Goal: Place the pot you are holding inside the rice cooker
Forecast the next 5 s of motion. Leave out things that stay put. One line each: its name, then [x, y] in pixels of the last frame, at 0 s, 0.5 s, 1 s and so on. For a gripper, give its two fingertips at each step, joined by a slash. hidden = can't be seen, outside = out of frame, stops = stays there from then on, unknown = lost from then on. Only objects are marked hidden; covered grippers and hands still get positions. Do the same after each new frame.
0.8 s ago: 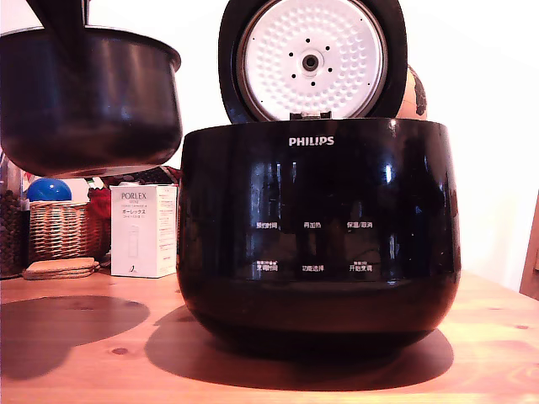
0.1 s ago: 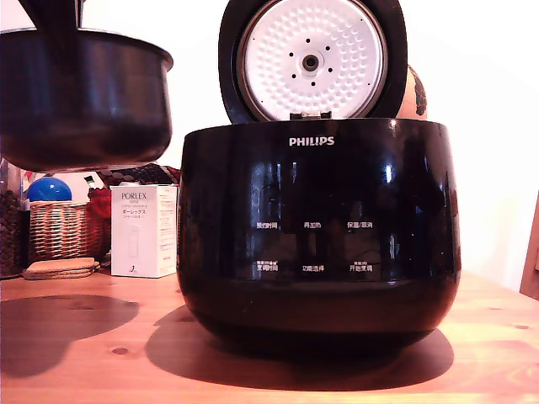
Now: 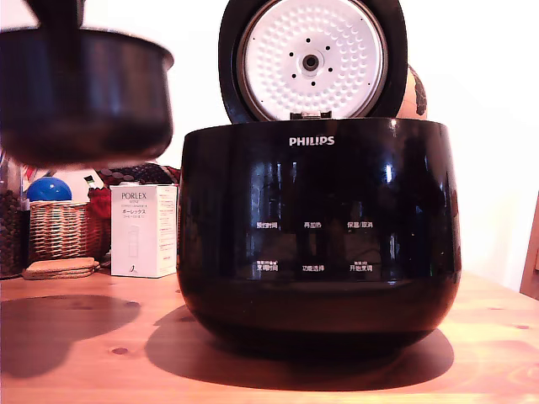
black inner cooking pot: [82, 97] [169, 50] [246, 27] [293, 54] [315, 65] [313, 86] [312, 119] [313, 134] [315, 142] [315, 143] [315, 163]
black robot gripper: [69, 74]/[76, 70] outside outside outside [264, 45]/[271, 41] [256, 73]/[264, 68] [249, 101]/[258, 97] [248, 115]/[257, 111] [250, 125]/[259, 120] [259, 126]/[268, 120] [258, 122]/[268, 116]

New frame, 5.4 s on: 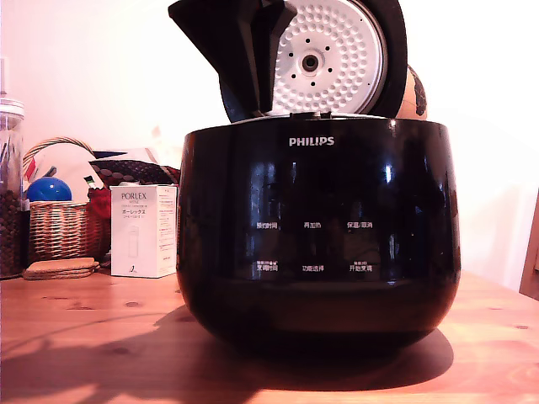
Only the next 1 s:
black robot gripper: [257, 119]/[268, 112] [244, 98]/[255, 91] [236, 86]/[247, 79]

